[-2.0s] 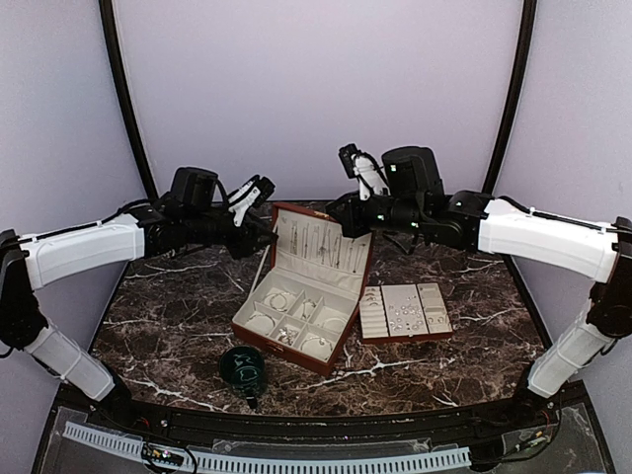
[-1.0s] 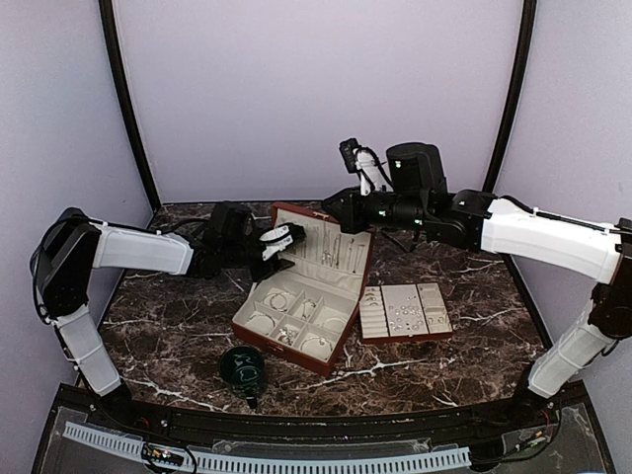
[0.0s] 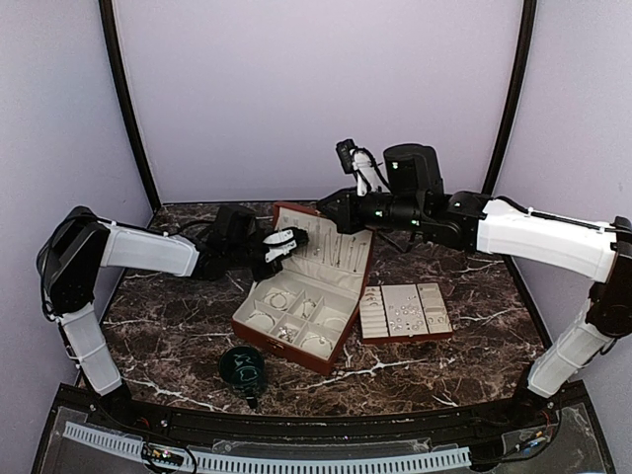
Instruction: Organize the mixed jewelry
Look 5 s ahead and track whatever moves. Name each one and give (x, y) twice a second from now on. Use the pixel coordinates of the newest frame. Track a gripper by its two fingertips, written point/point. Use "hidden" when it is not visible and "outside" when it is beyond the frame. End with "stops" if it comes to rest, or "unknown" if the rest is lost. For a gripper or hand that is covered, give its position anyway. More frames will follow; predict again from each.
thin pendant necklace: (319, 238) (321, 243) (311, 240) (301, 238) (300, 237) (299, 236) (298, 236) (293, 236) (290, 236) (288, 238) (286, 240)
robot's left gripper: (287, 254)/(288, 255) (284, 257)/(284, 258) (281, 268)/(281, 268) (279, 261)/(281, 267) (284, 242)/(289, 256) (287, 251)/(290, 259) (287, 253)/(287, 254) (285, 255)/(285, 255) (282, 256)/(283, 257) (282, 256)/(283, 257) (280, 261)/(280, 262)
robot's right gripper: (318, 206)/(318, 206) (316, 214)/(316, 214) (303, 214)/(303, 214) (294, 206)/(294, 205) (295, 203)/(295, 203) (294, 203)/(295, 203) (292, 202)/(293, 202) (286, 204)/(286, 204) (284, 205)/(284, 205) (282, 210)/(282, 209) (279, 214)/(279, 214)

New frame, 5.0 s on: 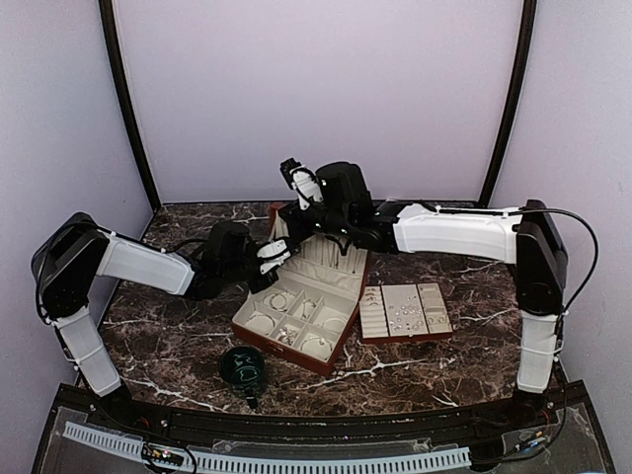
robot's left gripper: (280, 261)/(280, 261) (277, 256)/(280, 263) (276, 248)/(283, 262) (278, 244)/(285, 259) (280, 243)/(288, 259) (284, 244)/(289, 253) (285, 248)/(287, 252) (284, 252)/(285, 253) (282, 261)/(283, 262) (275, 236)/(283, 248) (286, 246)/(293, 262)
robot's right gripper: (280, 214)/(280, 213) (281, 218)/(281, 218) (286, 218)/(286, 217) (285, 218)/(285, 218) (285, 218)/(285, 218) (285, 217)/(286, 217) (291, 205)/(291, 205) (291, 208)/(291, 208) (290, 212)/(290, 212) (291, 212)/(291, 212) (298, 204)/(299, 204)

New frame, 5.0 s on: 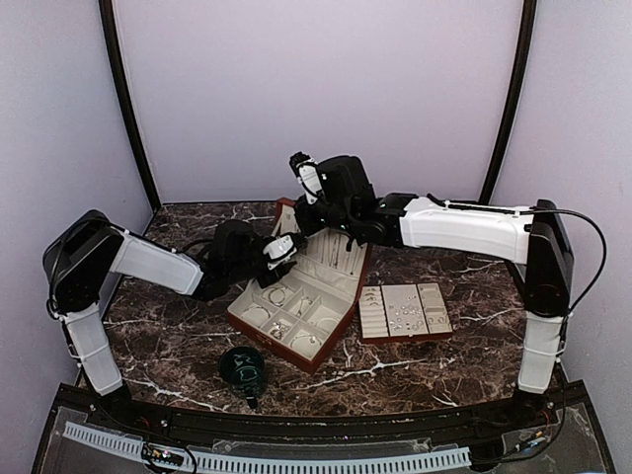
robot's left gripper: (286, 246)/(293, 262) (290, 241)/(295, 253) (290, 247)/(294, 256) (292, 251)/(292, 252) (289, 253)/(289, 254) (287, 254)/(287, 255) (285, 255)/(285, 255) (285, 254)/(285, 255) (283, 249)/(286, 254) (268, 228)/(277, 240) (268, 229)/(277, 235)
robot's right gripper: (298, 204)/(299, 204) (298, 206)/(299, 206) (297, 207)/(297, 207) (294, 200)/(294, 199) (288, 204)/(288, 204) (287, 210)/(288, 210) stops

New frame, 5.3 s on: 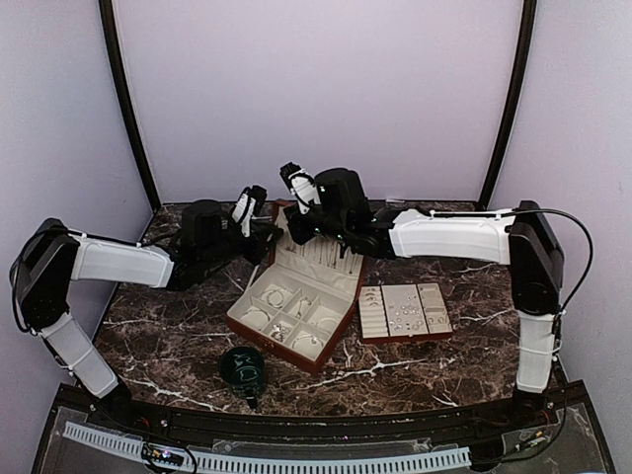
robot's left gripper: (274, 227)/(281, 232) (276, 228)/(283, 232) (281, 228)/(286, 231) (283, 226)/(284, 226) (285, 226)/(285, 226) (282, 225)/(283, 225) (280, 224)/(280, 225) (282, 214)/(282, 214) stops

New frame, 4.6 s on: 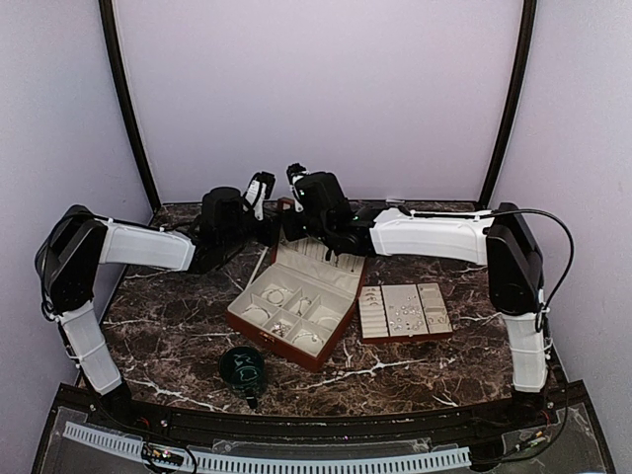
brown jewelry box: (301, 286) (301, 286) (301, 286) (301, 286) (300, 287) (300, 288) (300, 288) (300, 287) (295, 281) (279, 265) (277, 258)
thin pendant necklace: (284, 233) (284, 233) (284, 233) (284, 234) (284, 238) (281, 241) (281, 241) (280, 240) (270, 237) (247, 230) (242, 226)
robot's left gripper: (284, 214)/(285, 214) (284, 211)/(285, 212) (285, 214)/(286, 214) (284, 216)/(286, 217) (271, 221)/(281, 225) (240, 240)/(259, 244) (229, 294)/(251, 296) (236, 305)/(248, 307) (237, 305)/(241, 305) (225, 300)/(229, 299) (229, 293)/(236, 292)
robot's right gripper: (293, 211)/(293, 211) (295, 213)/(295, 213) (295, 213)/(295, 213) (295, 213)/(295, 213) (290, 223)/(299, 221) (281, 227)/(299, 218) (366, 196)/(391, 195) (415, 224)/(440, 227) (443, 255)/(465, 260) (440, 296)/(454, 299) (442, 303)/(449, 304)

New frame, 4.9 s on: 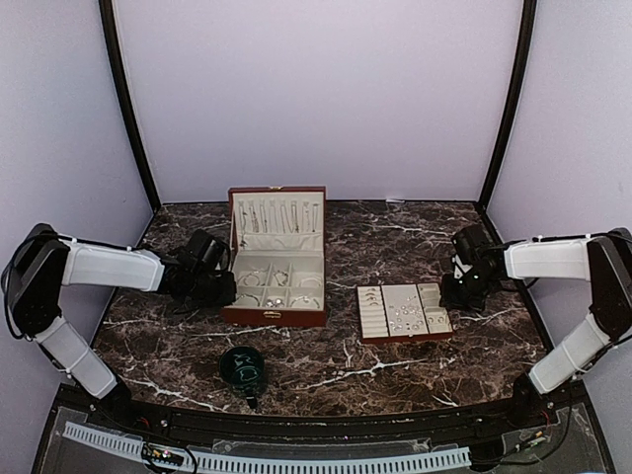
ring and earring tray: (404, 312) (404, 309) (396, 300) (363, 280) (321, 272) (297, 275) (289, 276) (281, 278) (279, 280) stops
robot's left gripper: (228, 296)/(234, 295) (226, 280)/(241, 277) (214, 274)/(234, 269) (216, 273)/(240, 266) (215, 269)/(241, 262) (222, 272)/(246, 267) (224, 273)/(248, 268) (224, 273)/(248, 268) (223, 273)/(248, 268) (220, 272)/(245, 266) (218, 271)/(244, 266)
robot's right gripper: (442, 303)/(450, 304) (442, 303)/(444, 304) (440, 298)/(442, 298) (412, 273)/(414, 273) (369, 270)/(370, 270) (342, 271)/(343, 271) (335, 270)/(336, 271) (329, 271)/(330, 271) (326, 274)/(327, 274) (321, 276)/(322, 277) (312, 270)/(326, 272)

